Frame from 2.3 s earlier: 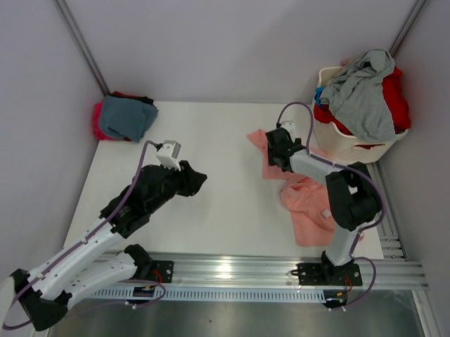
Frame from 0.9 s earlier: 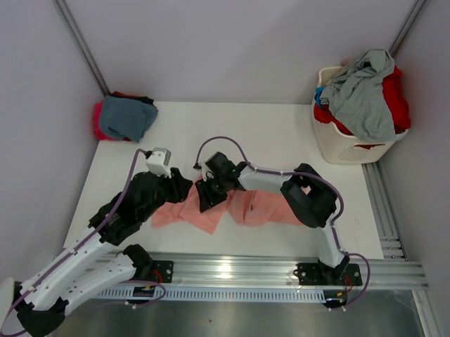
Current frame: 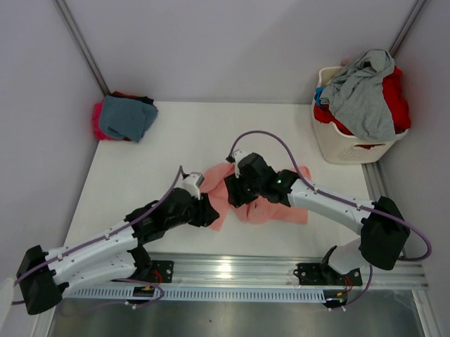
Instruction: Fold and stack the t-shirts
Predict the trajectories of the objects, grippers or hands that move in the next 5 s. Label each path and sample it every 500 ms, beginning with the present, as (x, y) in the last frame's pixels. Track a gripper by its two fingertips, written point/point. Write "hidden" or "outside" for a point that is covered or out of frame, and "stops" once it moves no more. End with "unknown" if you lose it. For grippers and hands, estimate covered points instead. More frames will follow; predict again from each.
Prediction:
salmon pink t-shirt: (245, 197) (243, 195) (243, 194) (243, 194) (243, 195) (243, 195) (243, 195) (243, 195) (236, 191) (227, 186) (232, 174)
robot's left gripper: (210, 212)/(218, 214) (214, 223)/(223, 225) (217, 225)/(221, 226) (222, 225)/(222, 225) (215, 226)/(215, 226) (211, 228)/(211, 228) (211, 228)/(211, 228) (209, 228)/(209, 228) (193, 193)/(193, 193) (131, 162)/(131, 162) (99, 160)/(99, 160)
robot's right gripper: (229, 201)/(240, 194) (242, 211)/(254, 205) (245, 207)/(256, 202) (247, 206)/(259, 201) (249, 187)/(261, 184) (243, 183)/(254, 180) (245, 174)/(249, 174) (247, 172)/(247, 172) (272, 138)/(272, 138) (332, 112)/(332, 112) (371, 100)/(371, 100)

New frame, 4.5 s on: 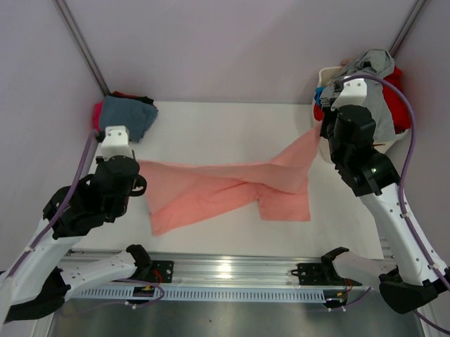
salmon pink t-shirt: (226, 185) (232, 174) (238, 162) (354, 203) (388, 213) (300, 183) (225, 197) (211, 239) (219, 236) (230, 230) (244, 226)
robot's left gripper: (130, 162)/(130, 162) (99, 160)/(99, 160) (76, 147)/(76, 147) (13, 158)/(13, 158) (46, 152)/(46, 152) (100, 155)/(104, 155) (94, 160)/(127, 156) (123, 161)/(155, 160) (131, 164)/(161, 164) (146, 179)/(173, 180) (157, 183)/(182, 187)
robot's right gripper: (332, 112)/(332, 112) (371, 100)/(371, 100) (424, 85)/(424, 85) outside (442, 99)/(442, 99) (206, 62)/(206, 62) (352, 69)/(352, 69) (279, 155)/(279, 155) (291, 147)/(291, 147) (334, 143)/(334, 143) (333, 142)/(333, 142)

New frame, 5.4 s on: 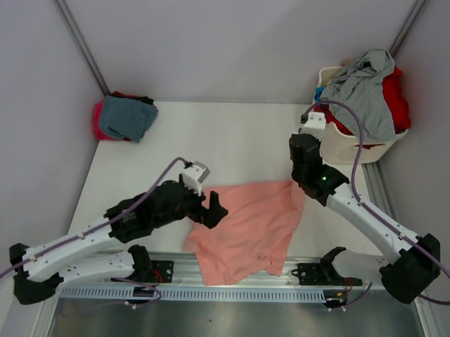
salmon pink t-shirt: (243, 227) (243, 227) (243, 227) (243, 227) (242, 225) (236, 220) (217, 194) (230, 205) (235, 215) (229, 207) (229, 209)
robot's left gripper: (207, 198)/(227, 211) (244, 227)/(261, 246) (267, 245)/(280, 270) (255, 248)/(264, 264) (255, 249)/(255, 249) (217, 198)/(217, 198) (181, 182)/(181, 182) (194, 200)/(194, 200) (204, 217)/(204, 217) (204, 191)/(209, 194) (205, 185)/(208, 185)
robot's right gripper: (305, 141)/(305, 141) (297, 145)/(297, 145) (301, 149)/(301, 149) (305, 153)/(305, 153) (306, 154)/(306, 154) (309, 155)/(309, 155) (312, 155)/(312, 155) (313, 153)/(313, 153) (313, 152)/(313, 152) (307, 153)/(307, 153) (304, 156)/(304, 156)

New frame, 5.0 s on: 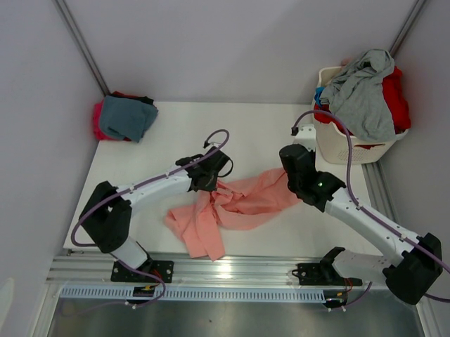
salmon pink t-shirt: (229, 209) (229, 209) (229, 209) (229, 209) (229, 209) (230, 199) (219, 175) (249, 184) (297, 201) (307, 202) (306, 202)
robot's left gripper: (205, 185)/(208, 185) (220, 175)/(231, 178) (234, 189)/(244, 195) (232, 190)/(242, 196) (235, 195)/(235, 196) (224, 169)/(224, 169) (166, 136)/(166, 136) (63, 131)/(63, 131) (84, 137)/(86, 137) (210, 150)/(236, 167) (269, 192)/(286, 209)
robot's right gripper: (304, 156)/(304, 156) (305, 156)/(305, 156) (305, 156)/(305, 156) (306, 157)/(306, 157) (306, 157)/(306, 157) (306, 156)/(306, 156) (311, 154)/(311, 154) (372, 137)/(372, 137) (379, 127)/(379, 127) (368, 135)/(368, 135) (360, 140)/(360, 140)

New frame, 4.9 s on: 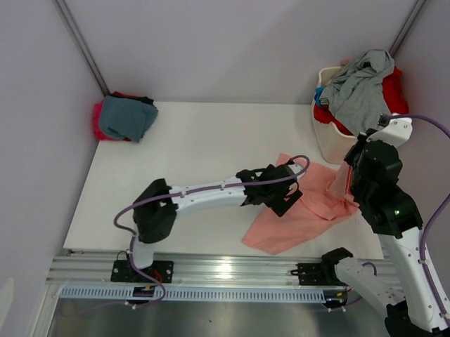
salmon pink t-shirt: (307, 202) (304, 203) (296, 204) (254, 200) (242, 200) (238, 200) stops
robot's left gripper: (266, 190)/(284, 207) (269, 205)/(285, 220) (276, 216)/(276, 216) (219, 203)/(219, 203) (186, 193)/(204, 196) (217, 197)/(232, 204) (228, 205)/(239, 216) (227, 208)/(234, 221) (231, 213)/(235, 227) (232, 217)/(236, 231) (234, 212)/(238, 224)
robot's right gripper: (362, 139)/(362, 139) (345, 151)/(345, 151) (343, 152)/(343, 152) (341, 155)/(341, 155) (334, 157)/(334, 157) (332, 156)/(332, 156) (329, 159)/(329, 159) (327, 160)/(327, 160) stops

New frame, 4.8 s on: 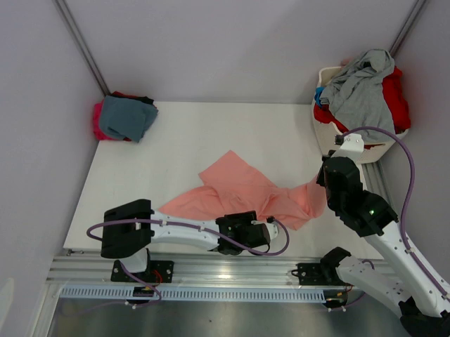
salmon pink t-shirt: (238, 200) (238, 200) (238, 200) (238, 200) (235, 199) (232, 188) (232, 174) (234, 162) (252, 160) (252, 157) (253, 154)
robot's left gripper: (234, 214)/(237, 226) (233, 210)/(237, 221) (234, 214)/(236, 221) (234, 215)/(234, 215) (198, 168)/(198, 168) (147, 142)/(147, 142) (95, 131)/(95, 131) (107, 124)/(107, 124) (109, 121)/(109, 121) (105, 125)/(105, 125) (86, 123)/(86, 123)
robot's right gripper: (327, 163)/(327, 163) (327, 163)/(327, 163) (327, 163)/(327, 163) (328, 163)/(328, 163) (330, 163)/(330, 163) (342, 152)/(342, 152) (365, 119)/(365, 119) (382, 96)/(382, 96) (422, 96)/(422, 96) (435, 96)/(435, 96) outside

